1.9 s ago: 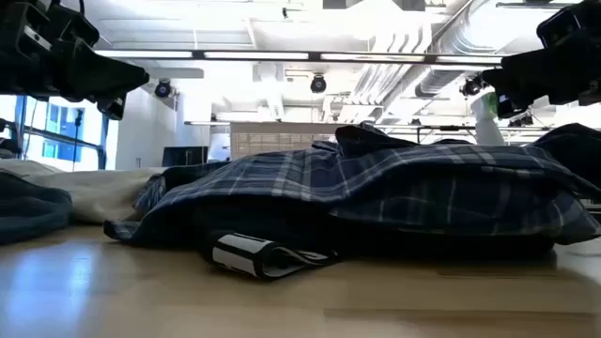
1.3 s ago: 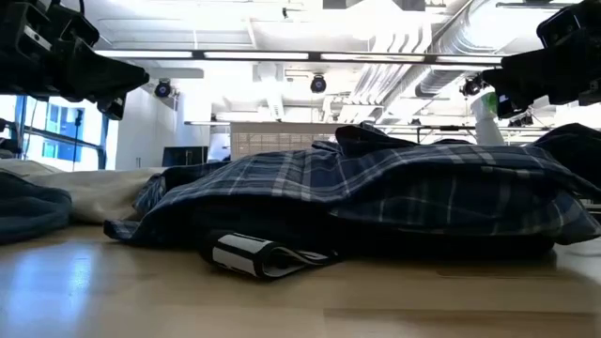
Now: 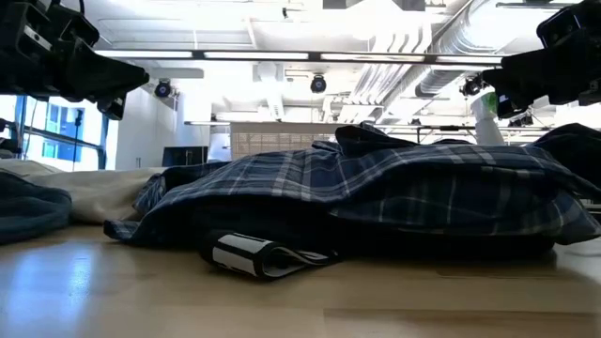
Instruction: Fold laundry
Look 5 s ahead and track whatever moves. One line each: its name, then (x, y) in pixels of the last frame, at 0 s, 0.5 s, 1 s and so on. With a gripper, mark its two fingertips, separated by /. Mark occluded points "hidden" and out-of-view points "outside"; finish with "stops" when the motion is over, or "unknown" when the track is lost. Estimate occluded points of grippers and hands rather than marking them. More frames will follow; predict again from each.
robot's left gripper: (147, 78)/(144, 75) (147, 77)/(145, 74) (148, 65)/(146, 61) (149, 66)/(147, 62) (158, 55)/(157, 50) (173, 38)/(173, 38) (249, 5)/(249, 5) outside (323, 79)/(333, 67) (329, 163)/(337, 162) (344, 118)/(344, 118)
robot's right gripper: (499, 69)/(482, 79) (499, 69)/(482, 79) outside/(480, 12) outside (412, 60)/(424, 72) (430, 174)/(444, 177) (413, 182)/(414, 182) (380, 50)/(381, 50) (445, 101)/(452, 109) (453, 61)/(463, 75) (442, 80)/(452, 94)

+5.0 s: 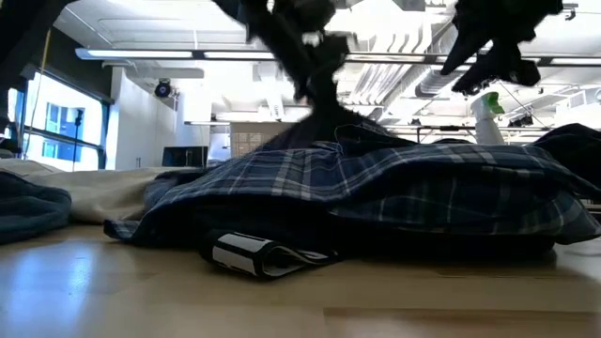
blue plaid shirt: (359, 179) (337, 126) (312, 90) (298, 93) (291, 91) (297, 86) (303, 95) (305, 114) (302, 115) (300, 112) (297, 110)
robot's left gripper: (344, 118)/(344, 118) outside outside outside outside outside outside (149, 30)/(149, 28) outside (280, 4)/outside outside
robot's right gripper: (442, 80)/(452, 94) (443, 43)/(451, 60) outside/(418, 11) (376, 36)/(377, 60) (341, 36)/(344, 41) outside outside outside outside outside outside

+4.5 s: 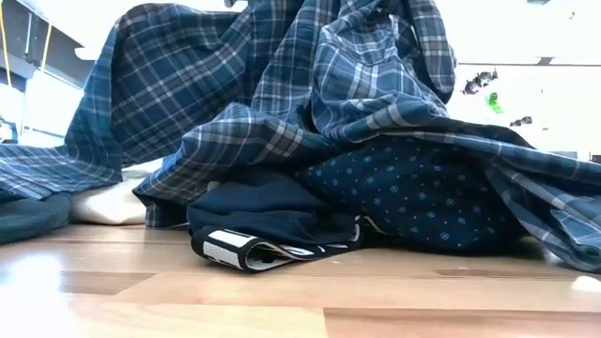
blue plaid shirt: (300, 112) (297, 110) (294, 109) (291, 108) (291, 108) (284, 85) (267, 72) (278, 69) (296, 67) (315, 66) (310, 123)
robot's left gripper: (280, 4)/outside outside outside outside outside outside outside outside outside outside outside
robot's right gripper: outside outside outside (416, 26)/(426, 56) (374, 134)/(381, 143) outside outside outside outside outside outside

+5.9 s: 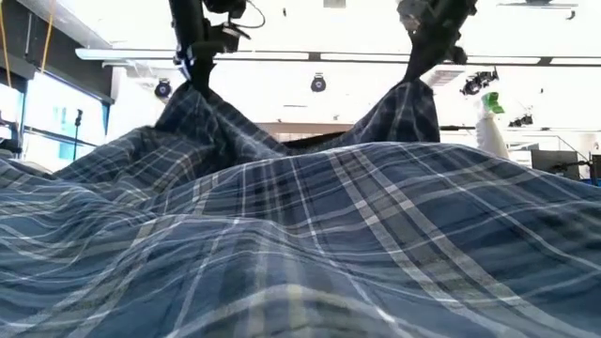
blue plaid shirt: (300, 225) (301, 227) (302, 230) (302, 230) (302, 234) stops
robot's left gripper: (205, 103)/(205, 103) (202, 61)/(206, 59) (197, 50)/(200, 47) (197, 51)/(201, 48) (197, 51)/(201, 48) (210, 44)/(211, 44) (216, 40)/(220, 38) (214, 42)/(219, 38) (218, 38)/(223, 33) (219, 37)/(224, 31) (226, 33)/(230, 28)
robot's right gripper: (406, 83)/(406, 83) (392, 65)/(392, 65) (388, 58)/(388, 58) (388, 58)/(388, 58) (395, 73)/(395, 74) (410, 118)/(418, 117) (432, 60)/(439, 74) (534, 194)/(551, 194) (553, 208)/(554, 208) (458, 72)/(458, 72) (440, 133)/(443, 141)

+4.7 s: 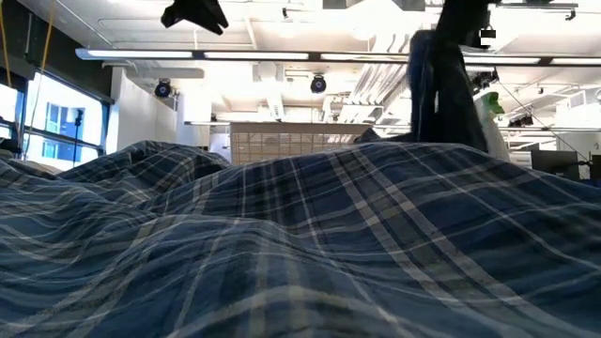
robot's left gripper: (223, 33)/(228, 27) (228, 37)/(233, 32) (232, 32)/(236, 26) (234, 27)/(238, 20) (235, 25)/(239, 18) (244, 15)/(248, 7) (272, 74)/(277, 70) (210, 121)/(215, 122) (205, 141)/(221, 140) (208, 173)/(215, 174) (191, 121)/(191, 121)
robot's right gripper: (435, 53)/(435, 53) (439, 88)/(446, 117) (483, 130)/(497, 139) (454, 189)/(479, 203) (451, 191)/(456, 195) (448, 40)/(449, 40) outside outside outside outside outside

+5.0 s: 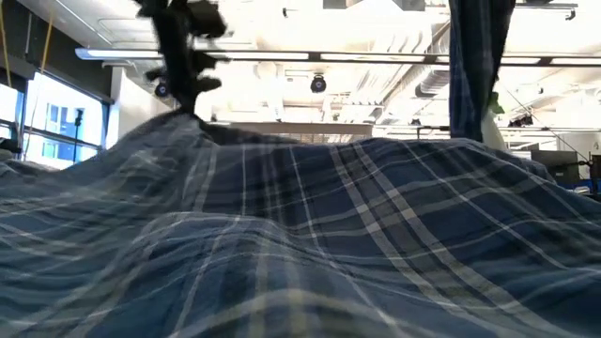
robot's left gripper: (191, 121)/(191, 121) (155, 159)/(155, 159) (198, 97)/(205, 95) (280, 158)/(285, 156) (271, 204)/(275, 204) (286, 88)/(289, 85) (265, 27)/(267, 23) (256, 29)/(257, 24) (274, 30)/(276, 24) (245, 1)/outside outside
robot's right gripper: outside outside outside outside outside outside outside outside outside outside outside/(345, 1)

